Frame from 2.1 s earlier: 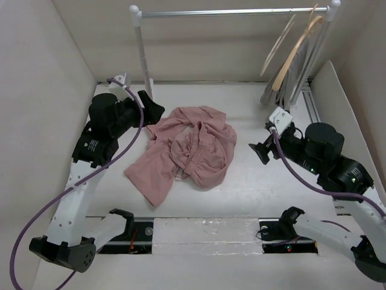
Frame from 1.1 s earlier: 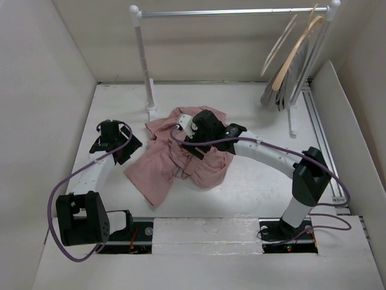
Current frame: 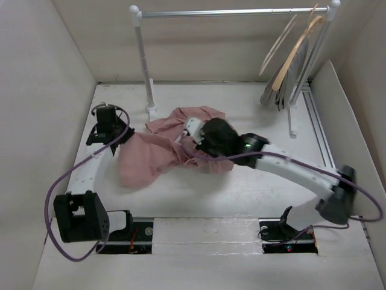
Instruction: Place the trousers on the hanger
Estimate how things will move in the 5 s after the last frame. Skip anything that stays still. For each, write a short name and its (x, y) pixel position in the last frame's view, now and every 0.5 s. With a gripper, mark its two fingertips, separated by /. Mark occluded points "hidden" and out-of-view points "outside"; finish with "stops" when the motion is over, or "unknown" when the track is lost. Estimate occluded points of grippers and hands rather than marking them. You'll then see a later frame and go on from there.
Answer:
pink trousers: (174, 146) (207, 150) (230, 166) stops
robot's left gripper: (132, 132)/(133, 131) (89, 93)/(90, 92) (147, 139)/(160, 131) (183, 133)/(195, 131) (178, 132)/(192, 129) (188, 139)/(189, 139) (176, 143)/(182, 141) (181, 146)/(195, 139) (187, 141)/(188, 140) (169, 141)/(185, 131) (183, 139)/(192, 135)
robot's right gripper: (207, 143)/(207, 142) (288, 135)/(289, 135) (279, 169)/(280, 168) (271, 165)/(272, 165) (267, 164)/(267, 164) (266, 163)/(267, 163) (264, 163)/(264, 162) (261, 166)/(262, 165) (261, 167)/(261, 167) stops

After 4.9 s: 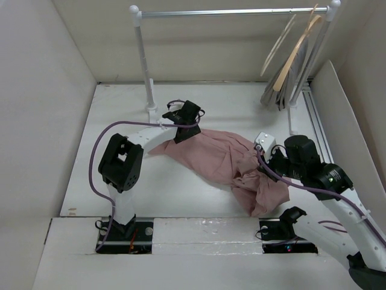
pink trousers: (227, 166) (227, 166) (224, 168) (220, 175) (221, 176) (221, 177) (220, 177) (206, 174) stops
robot's left gripper: (182, 139)/(194, 133) (184, 140)/(185, 139) (163, 165)/(165, 164) (143, 175)/(159, 161) (140, 147)/(150, 133) (154, 146)/(154, 145) (149, 110)/(150, 109) (111, 129)/(112, 128) (117, 142)/(127, 129) (129, 146)/(134, 141) (131, 139)/(131, 139)
robot's right gripper: (258, 167)/(258, 166) (258, 167)/(258, 166) (255, 183)/(255, 182) (260, 207)/(262, 189) (252, 175)/(257, 164) (258, 158)/(275, 147) (257, 158)/(274, 150) (253, 162)/(269, 154) (245, 163)/(258, 154) (247, 162)/(261, 154) (253, 159)/(253, 159)

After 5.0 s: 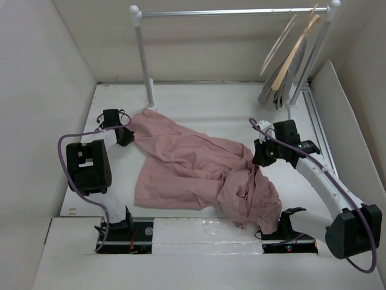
pink trousers: (205, 173) (192, 158) (191, 156) (192, 157) (192, 157) (192, 157) (192, 156) (192, 156) (191, 154) (188, 154) (184, 153)
robot's left gripper: (131, 140)/(132, 139) (94, 133)/(95, 132) (99, 145)/(99, 144) (93, 140)/(102, 125) (105, 133)/(116, 124) (108, 118)/(109, 117) (102, 121)/(112, 112) (104, 125)/(112, 119) (106, 111)/(107, 110) (103, 108)/(114, 100) (142, 133)/(154, 127)
robot's right gripper: (253, 161)/(253, 161) (267, 107)/(267, 107) (303, 124)/(317, 127) (270, 130)/(270, 130) (250, 168)/(260, 161) (250, 175)/(266, 167) (242, 168)/(257, 161) (241, 167)/(256, 160) (242, 167)/(258, 159) (243, 162)/(259, 154) (248, 165)/(248, 165)

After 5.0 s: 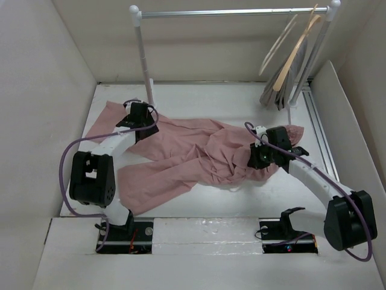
pink trousers: (184, 153) (185, 159) (191, 165) (197, 170) (197, 170) (201, 165) (187, 153) (163, 142) (174, 148) stops
robot's left gripper: (142, 136)/(154, 130) (139, 140)/(149, 133) (132, 122)/(145, 116) (130, 167)/(141, 158) (139, 174)/(146, 169) (128, 122)/(129, 121) (91, 103)/(93, 101) (43, 58)/(44, 56) (93, 61)/(94, 60) (81, 64)/(82, 63) (76, 72)/(77, 70)
robot's right gripper: (248, 164)/(248, 164) (268, 170)/(268, 170) (265, 184)/(283, 172) (251, 171)/(255, 167) (245, 177)/(253, 165) (252, 171)/(268, 159) (265, 168)/(286, 162) (273, 172)/(295, 167) (260, 176)/(278, 175) (267, 178)/(285, 179) (277, 171)/(277, 171)

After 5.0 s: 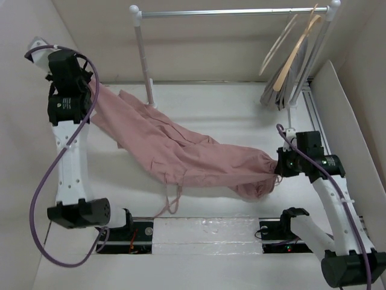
pink trousers: (171, 148) (162, 134) (191, 138) (195, 140) (195, 140) (192, 141) (191, 141) (191, 141) (183, 149) (186, 164) (185, 164)
robot's left gripper: (76, 72)/(77, 70) (54, 47)/(55, 45) (110, 103)/(121, 93) (105, 140)/(113, 129) (116, 140)/(116, 139) (96, 159)/(96, 158) (101, 151)/(105, 141) (116, 137)/(116, 136) (99, 160)/(100, 159) (87, 175)/(93, 162) (133, 140)/(142, 132)
robot's right gripper: (277, 171)/(277, 171) (291, 140)/(291, 140) (275, 130)/(294, 129) (256, 169)/(263, 166) (253, 177)/(268, 172) (271, 171)/(271, 171) (271, 177)/(271, 177) (270, 177)/(270, 177) (277, 166)/(277, 166) (268, 172)/(287, 167) (285, 154)/(307, 154)

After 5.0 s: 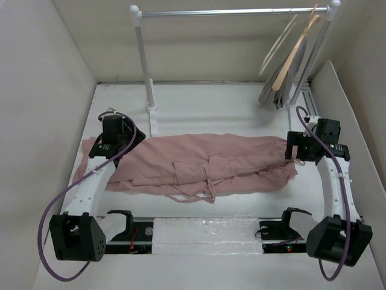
robot's left gripper: (134, 142)/(143, 135) (157, 148)/(166, 146) (184, 154)/(194, 155) (174, 150)/(185, 150) (158, 160)/(170, 159) (204, 165)/(216, 174) (208, 162)/(220, 172) (210, 171)/(211, 172) (204, 185)/(206, 186) (191, 186)/(205, 194) (188, 151)/(202, 152)
robot's right gripper: (286, 154)/(307, 156) (286, 149)/(301, 154) (302, 152)/(302, 152) (294, 180)/(298, 180) (293, 164)/(307, 165) (286, 159)/(300, 160) (280, 169)/(294, 169) (283, 167)/(298, 167) (291, 162)/(308, 164) (296, 163)/(296, 163) (293, 139)/(311, 142)

